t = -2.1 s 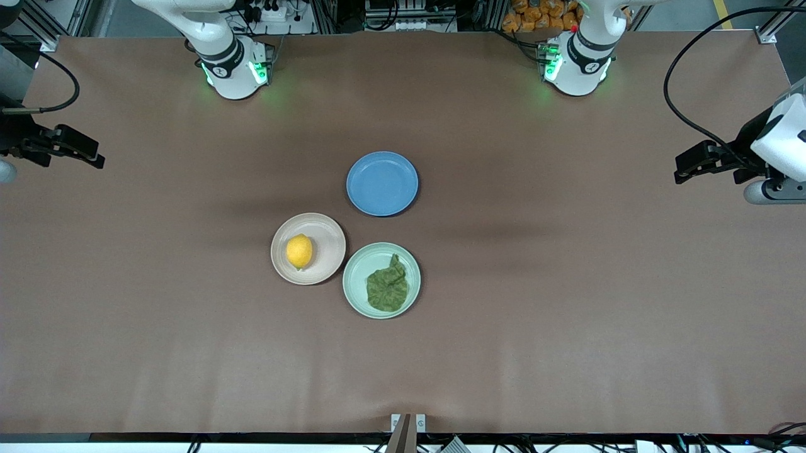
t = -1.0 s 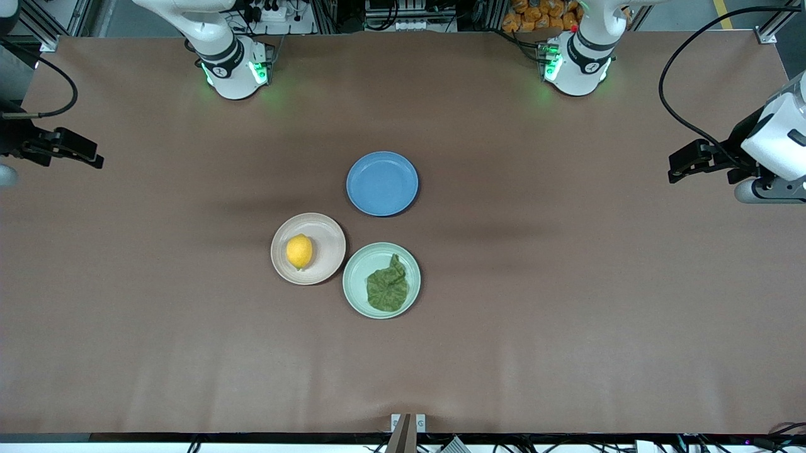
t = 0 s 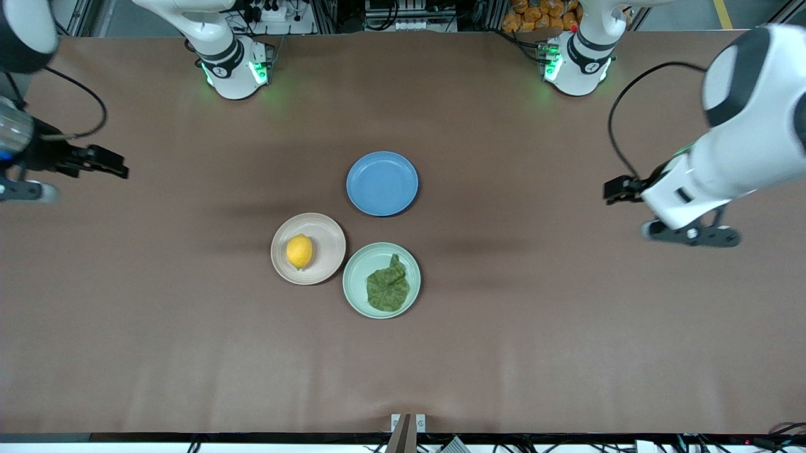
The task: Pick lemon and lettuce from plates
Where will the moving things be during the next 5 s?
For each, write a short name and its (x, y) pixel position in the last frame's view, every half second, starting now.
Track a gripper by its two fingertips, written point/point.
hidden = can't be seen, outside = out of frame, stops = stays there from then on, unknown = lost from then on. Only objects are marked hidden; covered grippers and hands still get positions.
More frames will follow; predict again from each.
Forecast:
robot's left gripper: (610, 201)/(659, 205) (562, 225)/(606, 231) (511, 241)/(552, 246) (468, 248)/(506, 252) (425, 261)/(461, 261) (400, 277)/(433, 273) (382, 275)/(413, 271) (378, 273)/(408, 269) (376, 273)/(405, 269) stops
robot's right gripper: (81, 173)/(126, 174) (126, 193)/(168, 191) (162, 216)/(201, 215) (211, 234)/(250, 236) (233, 243)/(271, 245) (242, 257)/(277, 261) (259, 256)/(293, 259) (280, 256)/(312, 260) (281, 253)/(313, 259) stops

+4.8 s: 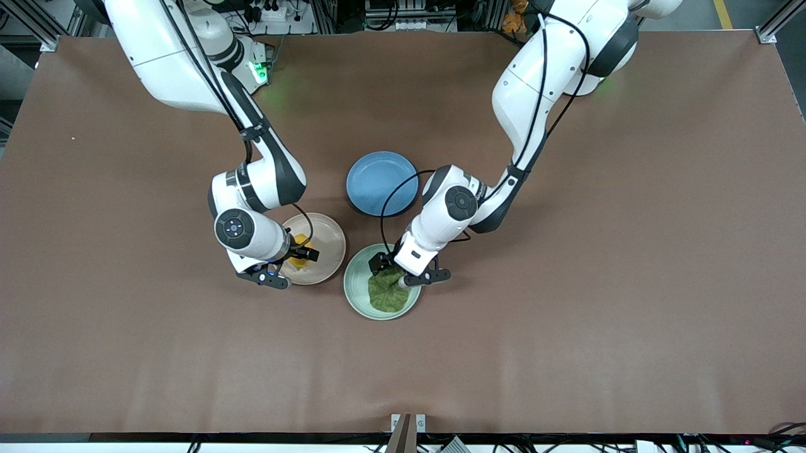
yellow lemon: (297, 250) (297, 250) (295, 251) (282, 252) (258, 249) (227, 242) (213, 237) (186, 232) stops
green lettuce leaf: (388, 287) (385, 291) (385, 291) (385, 291) (390, 290) (399, 285) (419, 282) (445, 287) (484, 285) (520, 278) (555, 270)
robot's left gripper: (373, 274)/(401, 269) (379, 275)/(395, 273) (385, 276)/(390, 275) (388, 276)/(388, 276) (393, 275)/(393, 275) (407, 268)/(407, 268) (428, 266)/(429, 266) (447, 268)/(448, 268) (484, 266)/(485, 266) (527, 266)/(528, 266) (557, 257)/(558, 257)
robot's right gripper: (280, 247)/(311, 256) (283, 248)/(310, 256) (285, 250)/(308, 256) (277, 253)/(300, 259) (242, 249)/(267, 253) (215, 246)/(240, 246) (200, 239)/(223, 237) (173, 235)/(196, 232) (175, 235)/(197, 232) (169, 235)/(199, 231) (156, 223)/(190, 222)

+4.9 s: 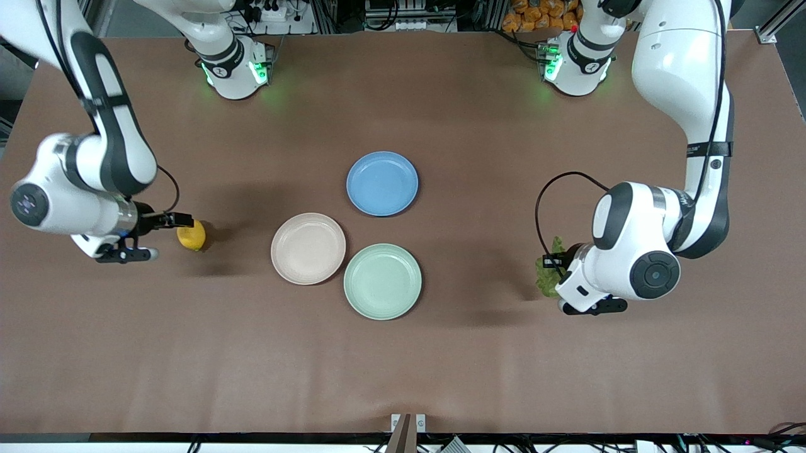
robot's left gripper: (556, 258)/(557, 258) (564, 253)/(565, 253) (575, 253)/(578, 253) (572, 253)/(602, 256) (577, 255)/(615, 258) (603, 258)/(643, 263) (627, 253)/(672, 258) (670, 235)/(721, 239) (695, 209)/(751, 213) (701, 193)/(760, 198) (702, 170)/(761, 176)
robot's right gripper: (159, 226)/(191, 223) (136, 203)/(173, 202) (98, 184)/(138, 183) (37, 153)/(87, 152) (23, 145)/(76, 143) (15, 145)/(70, 144) (8, 150)/(64, 149) (10, 151)/(65, 149) (11, 151)/(66, 150) (23, 152)/(77, 149) (22, 152)/(77, 149)

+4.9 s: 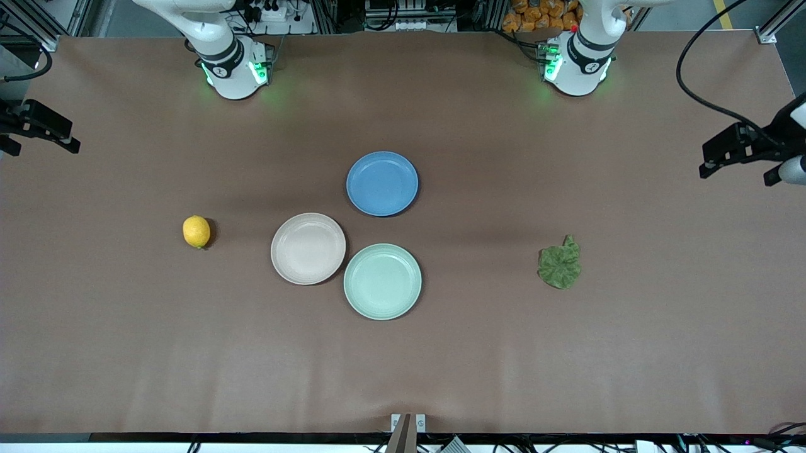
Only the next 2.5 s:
robot's left gripper: (702, 174)/(762, 180) (692, 167)/(748, 172) (685, 168)/(739, 173) (674, 169)/(731, 175) stops

